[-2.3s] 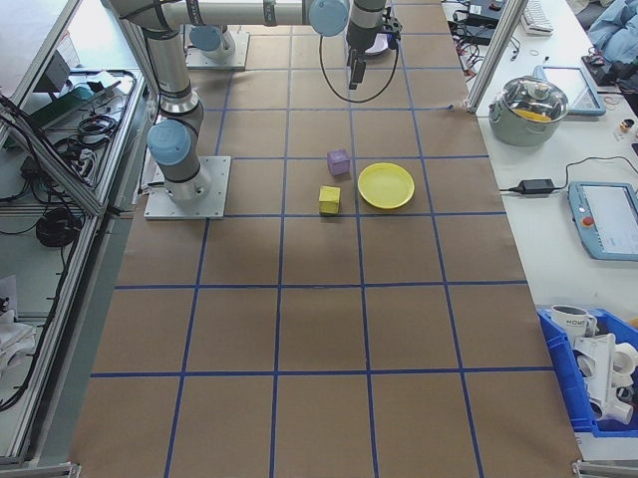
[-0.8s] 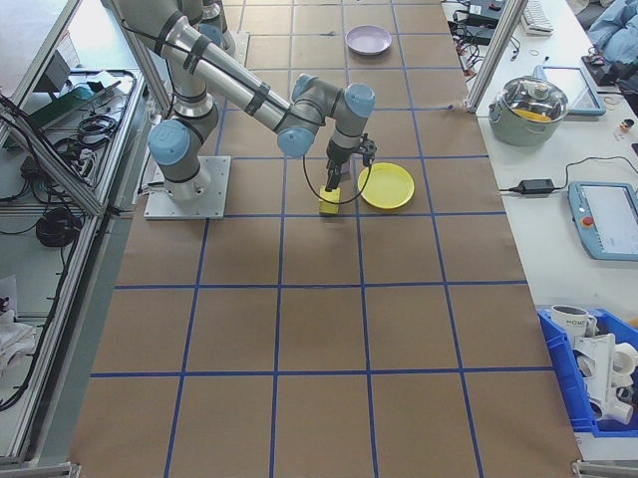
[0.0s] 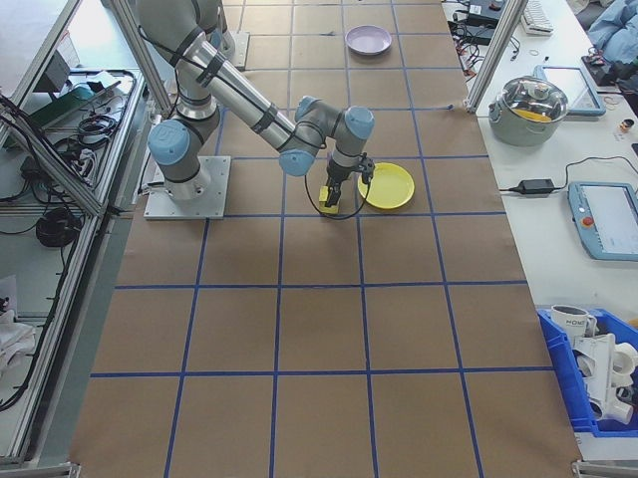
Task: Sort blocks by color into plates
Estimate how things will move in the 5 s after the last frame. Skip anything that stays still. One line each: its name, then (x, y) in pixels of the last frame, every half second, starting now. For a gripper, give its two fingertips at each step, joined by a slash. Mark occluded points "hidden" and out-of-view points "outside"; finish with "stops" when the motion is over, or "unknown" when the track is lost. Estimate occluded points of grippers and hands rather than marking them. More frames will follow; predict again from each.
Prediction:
yellow block: (329, 200) (353, 185) (362, 182) (368, 182) (374, 182) stops
purple block: hidden (338, 162) (338, 162) (338, 162) (338, 162) (338, 162) (338, 162) (338, 160) (335, 145) (330, 116) (325, 90)
robot's right gripper: (329, 196)/(328, 200) (347, 182)/(347, 185) (385, 161)/(388, 176) (374, 163)/(379, 184) (359, 131)/(365, 150) (332, 138)/(339, 156) (335, 146)/(345, 164) (339, 160)/(340, 161) (336, 141)/(336, 143) (328, 111)/(328, 112) (327, 83)/(326, 89)

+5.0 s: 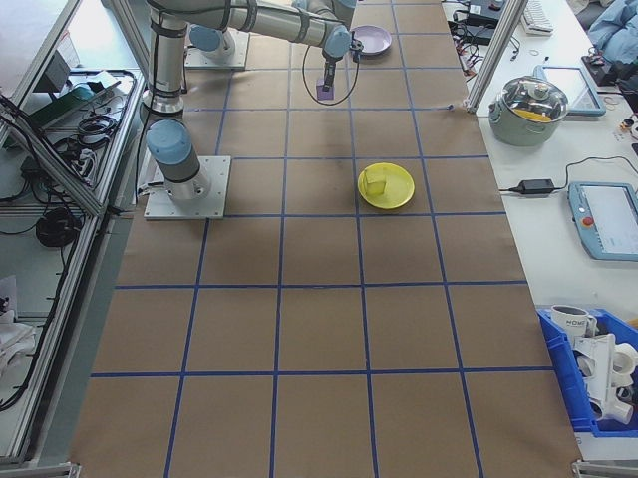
purple block: (325, 90) (326, 92) (328, 94) (329, 97) (329, 97) (329, 97) (329, 97) (329, 97) (329, 97) (331, 91) (340, 69)
robot's left gripper: outside/(361, 2) outside/(362, 3) outside/(364, 7) (361, 2)/(365, 16) (353, 32)/(358, 45) (339, 60)/(344, 74) (328, 72)/(332, 86) (324, 83)/(328, 98) (324, 99)/(324, 99) (326, 95)/(326, 95) (334, 73)/(334, 73)
robot's right gripper: (327, 85)/(327, 90) (327, 77)/(330, 93) (333, 75)/(337, 92) (356, 85)/(365, 104) (343, 64)/(352, 84) (331, 50)/(339, 70) (328, 53)/(336, 73) (328, 54)/(336, 74) (327, 54)/(335, 74) (327, 53)/(334, 74) (328, 60)/(335, 79)

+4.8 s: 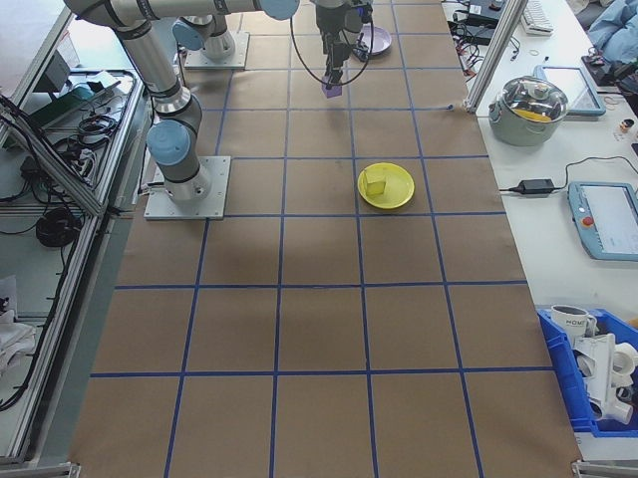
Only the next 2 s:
purple block: (332, 87) (357, 35) (361, 36) (365, 36) (369, 37)
robot's left gripper: (327, 87)/(327, 87) (351, 33)/(351, 33) (361, 13)/(361, 13) (370, 15)/(369, 27) (373, 13)/(372, 25)

